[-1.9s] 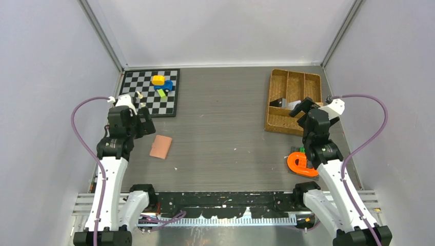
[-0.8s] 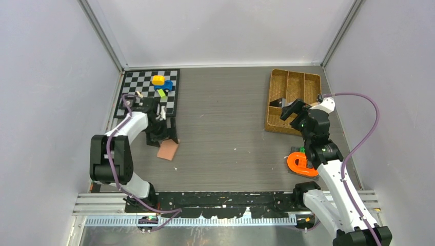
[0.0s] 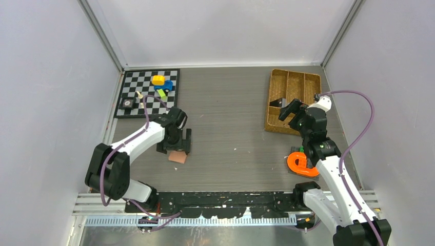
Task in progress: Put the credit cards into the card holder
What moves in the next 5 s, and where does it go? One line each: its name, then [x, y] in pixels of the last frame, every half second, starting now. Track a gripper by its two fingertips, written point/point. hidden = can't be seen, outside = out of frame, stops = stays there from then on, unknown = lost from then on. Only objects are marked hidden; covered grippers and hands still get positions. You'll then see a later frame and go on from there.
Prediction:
salmon leather card holder: [179, 152] [181, 151] [202, 139] [213, 133] [220, 132] [235, 138] [239, 142] [233, 143] [223, 142] stops
robot's left gripper: [167, 153]/[187, 153] [173, 157]/[186, 158] [191, 150]/[203, 151] [211, 142]/[221, 141] [212, 142]/[222, 141] [176, 121]/[193, 118] [167, 126]/[186, 124] [186, 145]/[200, 141] [199, 149]/[212, 145] [195, 148]/[209, 146] [198, 150]/[212, 150]
robot's right gripper: [283, 109]/[300, 118] [281, 110]/[299, 118] [256, 110]/[270, 117] [220, 127]/[230, 131] [219, 129]/[220, 129] [242, 127]/[243, 127] [224, 140]/[238, 137] [240, 145]/[250, 146] [229, 149]/[235, 149] [215, 153]/[224, 152] [225, 141]/[232, 140]

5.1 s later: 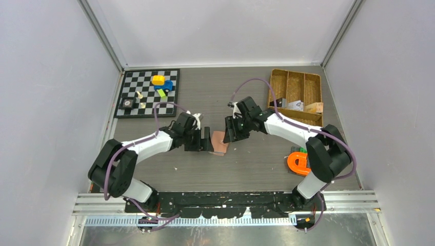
salmon leather card holder: [220, 143] [220, 143] [220, 144] [219, 144] [218, 145] [218, 147] [216, 148] [214, 149] [216, 152] stops
robot's left gripper: [199, 149]/[213, 149] [206, 143]/[217, 143] [210, 141]/[217, 141] [212, 141]/[216, 141] [212, 141]/[215, 141] [213, 141]/[216, 141] [214, 141]/[216, 141] [215, 141]/[216, 141] [204, 150]/[210, 149] [203, 157]/[211, 157] [205, 157]/[212, 157]
robot's right gripper: [225, 141]/[232, 140] [221, 138]/[228, 137] [220, 143]/[227, 140] [222, 145]/[226, 143] [224, 144]/[224, 144] [222, 148]/[222, 148] [220, 150]/[220, 150] [217, 154]/[218, 154] [223, 153]/[232, 149] [219, 150]/[225, 149] [215, 153]/[220, 152]

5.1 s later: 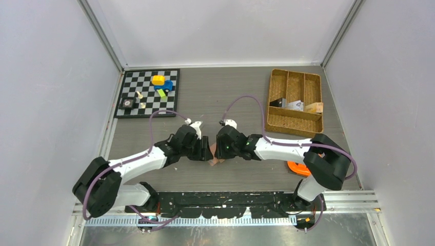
salmon leather card holder: [216, 154] [220, 154] [222, 155] [221, 154] [220, 151] [221, 151] [224, 150] [226, 150] [225, 149] [222, 147] [220, 145]
robot's left gripper: [204, 156]/[213, 157] [208, 154]/[221, 161] [205, 150]/[218, 160] [205, 147]/[212, 152] [208, 142]/[213, 146] [214, 141]/[214, 142] [223, 143]/[224, 143] [221, 147]/[221, 147] [220, 146]/[221, 146] [217, 144]/[218, 144] [213, 141]/[213, 141]
robot's right gripper: [216, 155]/[220, 154] [225, 163]/[228, 163] [227, 164]/[229, 164] [227, 163]/[229, 163] [229, 163]/[232, 163] [234, 162]/[237, 162] [234, 153]/[239, 154] [234, 150]/[239, 152] [226, 152]/[231, 153] [225, 150]/[228, 152] [222, 147]/[226, 149]

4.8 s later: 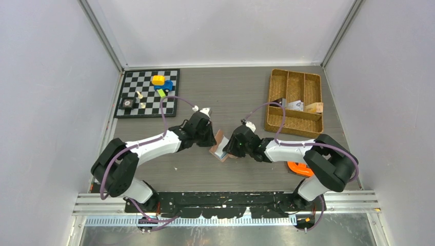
salmon leather card holder: [221, 146] [218, 143] [215, 139] [213, 138] [213, 142] [220, 148] [226, 153] [225, 155] stops
robot's left gripper: [214, 142]/[215, 142] [212, 139]/[212, 139] [207, 132]/[208, 133] [202, 128]/[203, 129] [199, 136]/[200, 136] [209, 147]/[210, 147] [212, 151]/[213, 151] [205, 154]/[210, 154] [184, 146]/[202, 146] [167, 110]/[187, 110] [169, 115]/[188, 114]
robot's right gripper: [224, 149]/[228, 151] [220, 144]/[223, 146] [219, 142]/[222, 144] [218, 142]/[221, 143] [220, 143]/[223, 145] [222, 147]/[225, 148] [221, 148]/[226, 149] [219, 142]/[227, 145] [254, 115]/[270, 119] [273, 105]/[289, 109] [277, 100]/[291, 103]

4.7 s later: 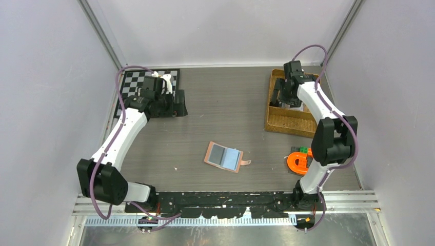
robot's right gripper: [275, 103]/[291, 106] [276, 99]/[290, 102] [279, 102]/[290, 104] [281, 102]/[289, 104] [282, 102]/[289, 103] [281, 102]/[290, 104] [277, 104]/[287, 106] [283, 103]/[293, 105] [285, 101]/[295, 103] [286, 101]/[292, 103] [288, 101]/[291, 102]

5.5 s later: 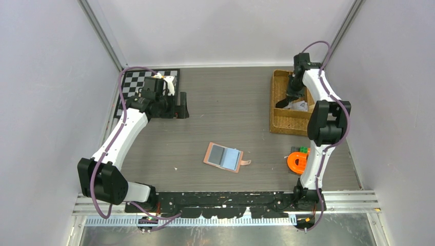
black credit card: [282, 103] [281, 102] [263, 98] [242, 121] [230, 140] [227, 133] [226, 127] [228, 147] [227, 156] stops
robot's left gripper: [170, 115]/[189, 115] [170, 116]/[189, 116] [190, 120]/[205, 123] [216, 133]/[223, 142] [223, 143]/[223, 144] [225, 136]/[225, 136] [224, 130]/[226, 132] [203, 141]/[216, 143] [200, 151]/[212, 151] stops
robot's right gripper: [290, 101]/[290, 101] [286, 97]/[286, 97] [268, 94]/[268, 94] [233, 131]/[233, 131] [229, 133]/[234, 130] [227, 132]/[231, 131] [227, 127]/[227, 127] [230, 150]/[230, 150] [228, 157]/[228, 157] stops

